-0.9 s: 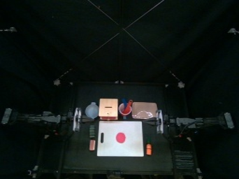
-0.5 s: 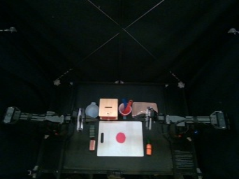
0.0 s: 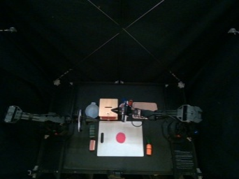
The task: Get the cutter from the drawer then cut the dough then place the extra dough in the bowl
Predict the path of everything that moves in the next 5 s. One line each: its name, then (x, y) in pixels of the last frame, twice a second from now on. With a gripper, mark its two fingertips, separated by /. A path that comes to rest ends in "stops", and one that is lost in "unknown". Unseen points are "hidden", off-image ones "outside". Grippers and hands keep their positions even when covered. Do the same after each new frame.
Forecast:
left gripper: (98, 121)/(98, 120) (98, 121)/(98, 120) (99, 121)/(99, 120) (101, 121)/(101, 120) (106, 122)/(106, 121) (110, 122)/(110, 121) stops
right gripper: (111, 110)/(111, 109) (103, 109)/(103, 108) stops

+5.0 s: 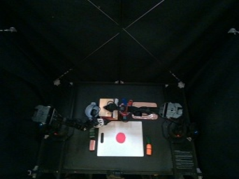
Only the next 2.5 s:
wooden drawer with red front: (109, 114) (109, 114) (109, 114) (109, 116) (108, 119) (108, 121)
left gripper: (110, 121)/(111, 121) (109, 120)/(110, 118) (110, 120)/(111, 118) (110, 122)/(112, 120) (110, 125)/(112, 124) (111, 128)/(112, 127)

